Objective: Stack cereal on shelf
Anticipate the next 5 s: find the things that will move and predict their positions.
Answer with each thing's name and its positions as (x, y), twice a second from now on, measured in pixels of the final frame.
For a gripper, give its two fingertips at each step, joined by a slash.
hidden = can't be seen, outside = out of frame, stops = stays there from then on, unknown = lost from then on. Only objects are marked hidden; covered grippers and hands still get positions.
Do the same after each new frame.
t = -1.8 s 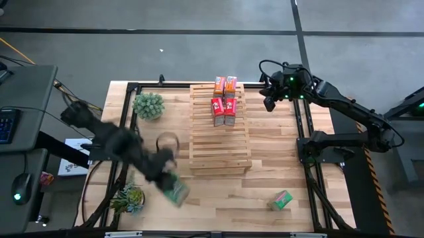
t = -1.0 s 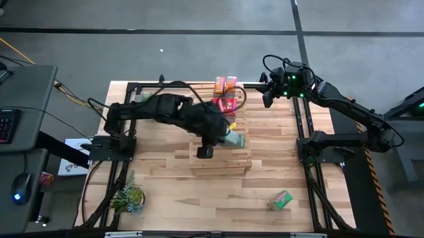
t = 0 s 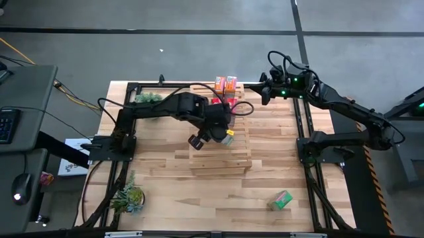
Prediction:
robot's left gripper: (220, 130)/(215, 135) (220, 127)/(215, 134) (225, 123)/(218, 132) (225, 118)/(219, 128) (208, 114)/(208, 117) (212, 136)/(212, 136) (218, 137)/(218, 137) (217, 129)/(217, 129) (206, 125)/(206, 125) (198, 118)/(198, 118) (197, 119)/(197, 119)
robot's right gripper: (250, 87)/(250, 87) (250, 87)/(250, 87) (250, 87)/(250, 87) (250, 87)/(250, 87) (248, 104)/(248, 104) (240, 128)/(240, 128) (236, 128)/(236, 128) (231, 133)/(231, 133) (237, 134)/(237, 134) (255, 148)/(255, 146) (285, 199)/(276, 184)

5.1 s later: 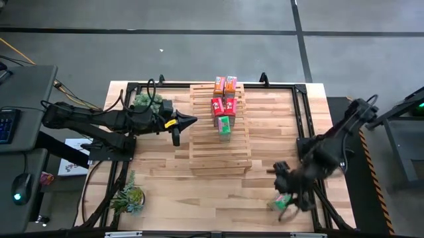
green cereal box: (280, 201) (280, 201) hidden (283, 204) (268, 183) (253, 157) (244, 127) (238, 125) stops
robot's left gripper: (197, 119)/(197, 119) (197, 121)/(197, 121) (197, 118)/(197, 118) (193, 119)/(193, 119) (193, 124)/(193, 124) (189, 122)/(189, 122) (186, 115)/(186, 115) (196, 115)/(196, 115) (208, 120)/(208, 120) (209, 121)/(209, 121) (204, 123)/(204, 123)
robot's right gripper: (286, 204)/(277, 189) (288, 209)/(279, 194) (286, 205)/(277, 193) (287, 203)/(281, 195) (286, 195)/(282, 188) (256, 157)/(256, 150) (244, 131)/(245, 124) (242, 123)/(247, 118) (238, 125)/(243, 121) (234, 126)/(243, 121) (241, 123)/(250, 115)

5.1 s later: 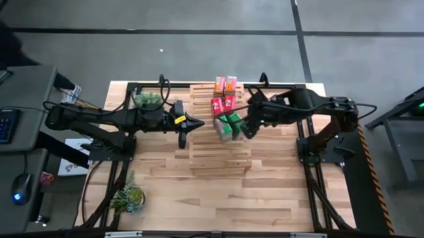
robot's left gripper: (204, 123)/(204, 123) (211, 129)/(211, 129) (217, 133)/(217, 133) (217, 128)/(217, 128) (203, 135)/(203, 135) (195, 123)/(195, 123) (192, 120)/(192, 120) (180, 117)/(180, 117) (167, 120)/(167, 120) (159, 121)/(159, 121) (158, 125)/(158, 125)
robot's right gripper: (244, 122)/(253, 114) (254, 124)/(254, 123) (246, 128)/(246, 128) (245, 134)/(245, 134) (254, 130)/(254, 130) stops

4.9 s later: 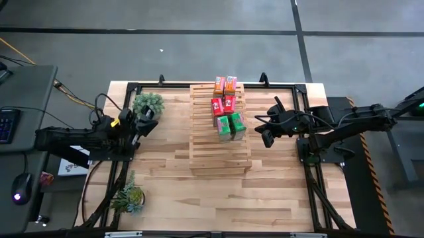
robot's left gripper: (158, 123)/(158, 123) (164, 133)/(164, 133) (170, 135)/(170, 135) (174, 135)/(174, 135) (173, 139)/(173, 139) (169, 138)/(169, 138) (164, 134)/(164, 134) (168, 131)/(168, 131) stops

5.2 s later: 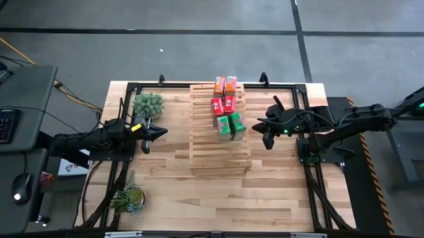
robot's right gripper: (252, 128)/(252, 128) (266, 125)/(266, 125) (265, 129)/(265, 129) (272, 130)/(272, 130) (266, 139)/(266, 139) stops

